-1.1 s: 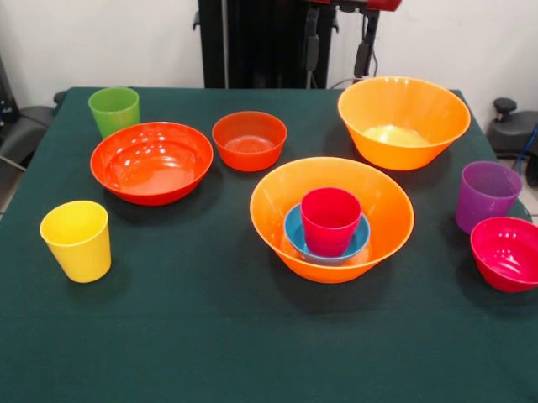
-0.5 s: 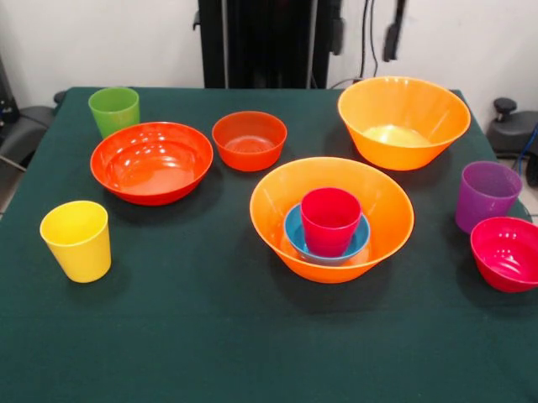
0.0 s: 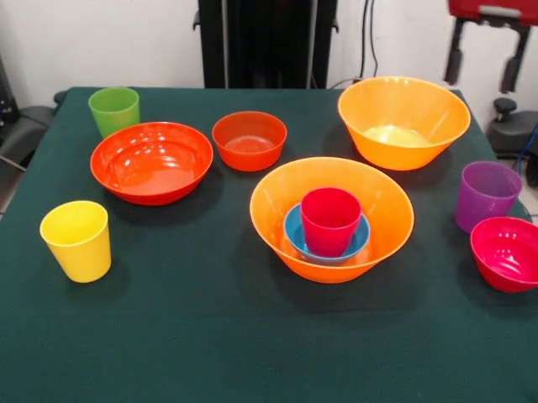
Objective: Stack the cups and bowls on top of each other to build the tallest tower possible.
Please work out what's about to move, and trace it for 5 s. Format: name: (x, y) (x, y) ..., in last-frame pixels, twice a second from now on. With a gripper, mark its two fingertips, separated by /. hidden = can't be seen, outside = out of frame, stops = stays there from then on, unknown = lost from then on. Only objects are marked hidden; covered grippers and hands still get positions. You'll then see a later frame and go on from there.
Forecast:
gripper: (499, 90)/(457, 83) (525, 142)/(485, 131) (491, 182)/(453, 167) (483, 207)/(443, 190) (466, 245)/(428, 226) (449, 243)/(416, 223) (480, 249)/(445, 231) (509, 252)/(473, 235) (527, 250)/(491, 235) (515, 248)/(480, 234) (499, 257)/(466, 242)

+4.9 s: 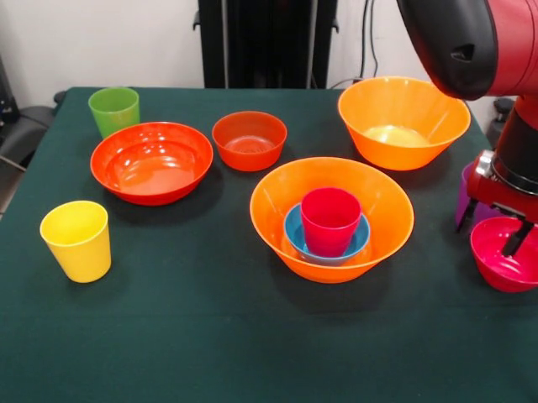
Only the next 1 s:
small pink bowl: (513, 254) (513, 254) (500, 252)
gripper: (503, 255)/(469, 241) (488, 259)/(455, 244) (470, 269)/(439, 254)

